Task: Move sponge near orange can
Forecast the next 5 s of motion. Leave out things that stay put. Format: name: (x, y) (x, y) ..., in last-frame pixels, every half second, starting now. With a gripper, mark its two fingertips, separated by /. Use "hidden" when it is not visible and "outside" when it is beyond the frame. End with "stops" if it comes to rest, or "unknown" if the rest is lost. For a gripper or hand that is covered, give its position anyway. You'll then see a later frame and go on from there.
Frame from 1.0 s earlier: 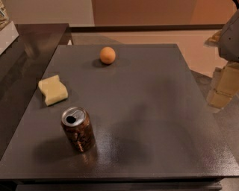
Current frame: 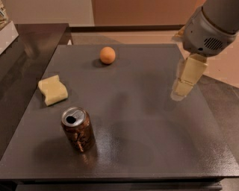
robot gripper: (176, 98)/(174, 38) (145, 92)/(144, 36) (117, 89)/(115, 36) (96, 92)/(93, 41) (80, 96)/(75, 47) (71, 98)/(66, 53) (65, 101)/(61, 58) (61, 104)/(57, 63) (60, 107)/(56, 67) (60, 105)/(56, 70) (60, 101)/(56, 80)

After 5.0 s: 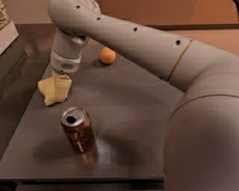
yellow sponge: (53, 90) (57, 86) (67, 76) (77, 73) (87, 71) (95, 78) (104, 85) (111, 91) (115, 98) (112, 105) (109, 112)
robot gripper: (60, 101)/(56, 80) (64, 95)/(60, 80) (73, 84)/(69, 71) (84, 81)/(80, 68) (95, 79)/(90, 66) (105, 86)/(99, 73) (115, 93)/(108, 80) (123, 99)/(115, 87) (127, 107)/(119, 94) (126, 115)/(117, 102) (122, 122)/(113, 108)

